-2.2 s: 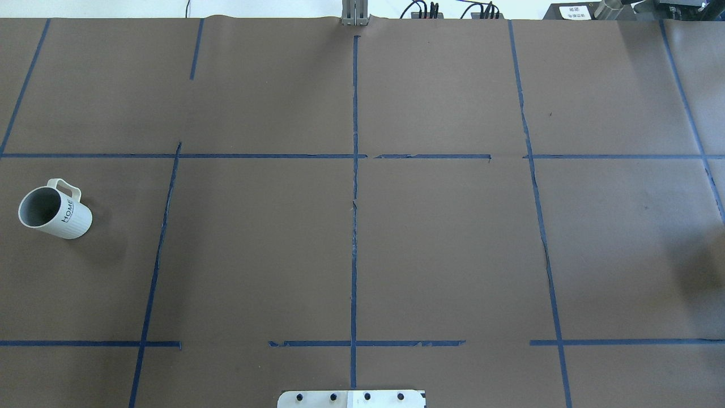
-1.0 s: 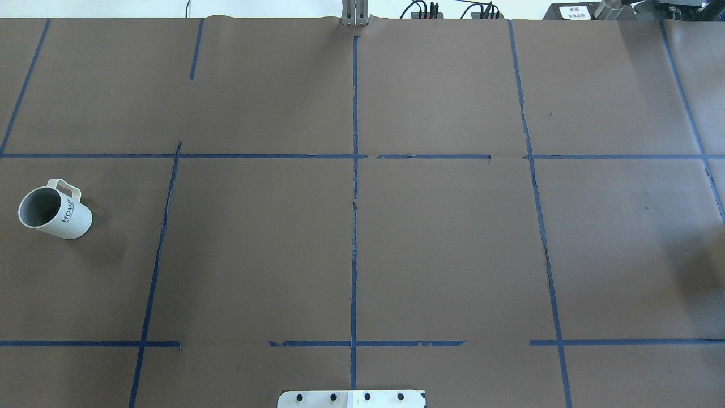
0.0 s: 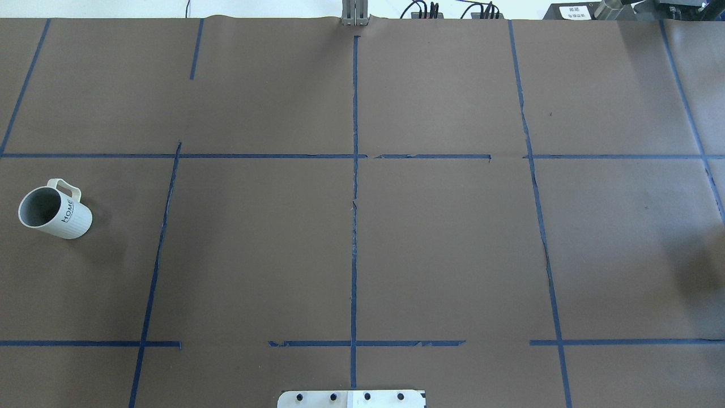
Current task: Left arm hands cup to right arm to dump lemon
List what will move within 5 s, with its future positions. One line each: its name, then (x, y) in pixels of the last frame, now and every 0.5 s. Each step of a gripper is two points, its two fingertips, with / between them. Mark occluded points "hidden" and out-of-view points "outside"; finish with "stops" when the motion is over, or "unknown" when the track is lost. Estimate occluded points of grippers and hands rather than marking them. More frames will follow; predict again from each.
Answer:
white mug: (57, 211) (56, 211) (55, 213) (53, 214) (54, 213) (65, 198) (83, 175) (123, 166) (191, 170) (235, 169) (268, 166)
robot's left gripper: outside outside/(28, 206) outside/(37, 213) (11, 215)/(30, 215) (26, 211)/(27, 211) (31, 200)/(32, 200) (50, 178)/(52, 178) (97, 163)/(98, 162) (168, 177)/(169, 175) (212, 179)/(214, 178) (246, 179)/(248, 177)
robot's right gripper: outside outside outside outside outside outside outside (641, 124)/(669, 97) (512, 130)/(538, 99) (425, 154)/(454, 120) (365, 178)/(399, 143)

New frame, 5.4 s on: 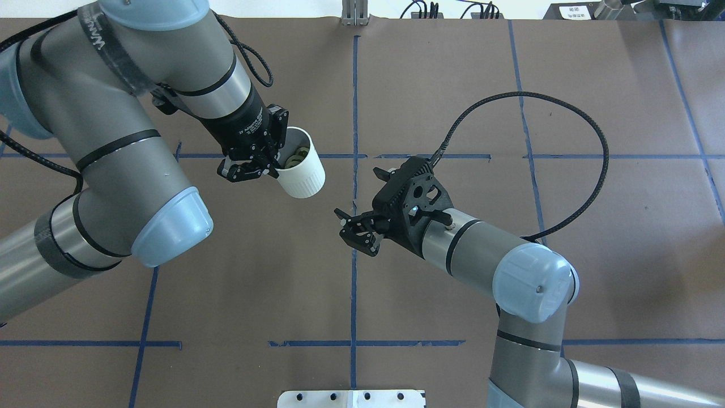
white mug: (297, 163) (316, 174) (335, 185) (347, 193) (345, 195) (338, 201) (339, 199) (366, 183) (425, 155) (493, 143) (596, 168)
lemon slices: (298, 160) (316, 170) (335, 182) (346, 191) (346, 194) (342, 202) (346, 201) (373, 186) (432, 157) (499, 146) hidden
robot's left gripper: (274, 175)/(275, 173) (299, 186)/(300, 184) (313, 201)/(314, 199) (324, 208)/(326, 207) (327, 210)/(328, 208) (309, 224)/(331, 197) (250, 215)/(294, 167) (190, 228)/(242, 198) (138, 229)/(194, 222) (106, 227)/(162, 229) (128, 208)/(183, 209)
robot's right gripper: (338, 210)/(373, 172) (332, 223)/(367, 184) (330, 222)/(366, 184) (330, 222)/(365, 184) (326, 223)/(361, 185) (319, 227)/(352, 192) (322, 227)/(354, 192) (334, 214)/(366, 181) (396, 184)/(428, 155) (492, 166)/(526, 144) (589, 188)/(623, 167)

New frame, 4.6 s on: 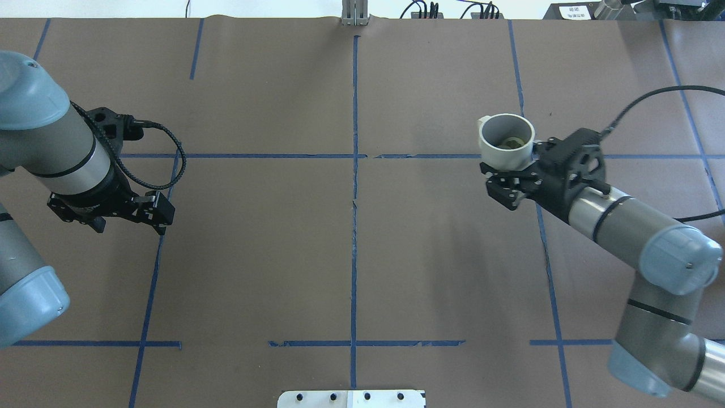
white mug: (505, 142) (615, 174) (694, 197) hidden hidden hidden hidden hidden hidden hidden hidden
robot's left gripper: (105, 224)/(162, 226) (132, 207)/(187, 208) (141, 209)/(195, 209) (148, 210)/(202, 210) (154, 212)/(207, 211) stops
robot's right gripper: (511, 169)/(546, 147) (603, 191)/(637, 172) (702, 223)/outside outside outside outside outside outside outside outside outside

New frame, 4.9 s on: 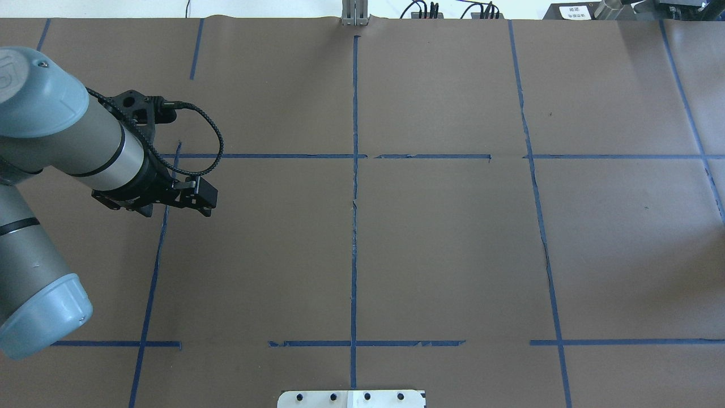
white mug: hidden hidden hidden hidden hidden hidden hidden hidden hidden (564, 87) (517, 104)
robot's left gripper: (154, 212)/(207, 211) (154, 212)/(208, 212) (154, 213)/(208, 212) (154, 213)/(207, 212) (154, 213)/(208, 212) (154, 213)/(207, 212) (154, 213)/(207, 212) (154, 213)/(208, 213) (155, 213)/(208, 213) (159, 211)/(212, 211) (166, 205)/(219, 201)
robot's right gripper: outside outside outside outside outside outside outside outside (667, 137)/(692, 116) (582, 113)/(607, 92) (484, 120)/(514, 101)

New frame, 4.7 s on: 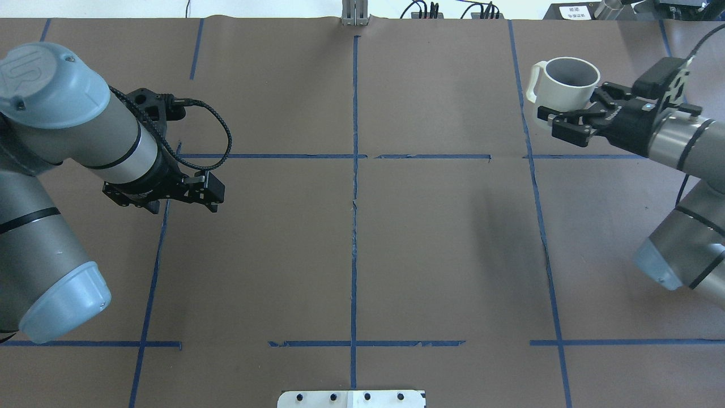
white mug: (564, 87) (477, 118) (405, 143) (386, 153) (377, 158) (360, 160) (350, 168) stops
robot's left gripper: (161, 209)/(214, 207) (172, 201)/(225, 194) (193, 186)/(244, 168) (193, 180)/(244, 160) (210, 171)/(260, 151) (238, 163)/(289, 143) (266, 160)/(316, 141) (284, 170)/(332, 153) (291, 178)/(337, 161) (305, 183)/(336, 171) (310, 187)/(337, 177)
robot's right gripper: (536, 110)/(564, 90) (437, 135)/(470, 116) (381, 165)/(417, 146) (365, 175)/(401, 155) (360, 182)/(396, 163) (339, 179)/(376, 161) (331, 189)/(368, 171) stops

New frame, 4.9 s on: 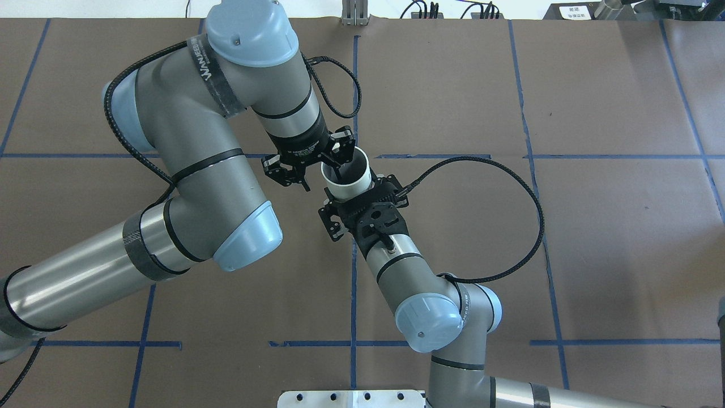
white mug: (347, 172) (347, 173) (347, 174) (348, 176) (349, 177) (349, 177) (347, 170) (328, 145) (267, 119) (177, 118) (97, 143)
robot's left gripper: (309, 187)/(337, 176) (313, 187)/(335, 178) (319, 185)/(331, 180) (324, 184)/(326, 183) (325, 183)/(327, 182) (327, 182)/(329, 182) (326, 181)/(328, 180) (309, 147)/(311, 146) (237, 113)/(239, 113) (127, 115)/(129, 115) (42, 142)/(44, 143)
robot's right gripper: (328, 190)/(366, 171) (328, 190)/(366, 172) (329, 190)/(367, 172) (331, 193)/(373, 172) (332, 196)/(373, 175) (332, 197)/(373, 176) (331, 199)/(372, 178) (329, 201)/(371, 180) (327, 194)/(369, 173) (347, 168)/(387, 148) (399, 136)/(439, 119)

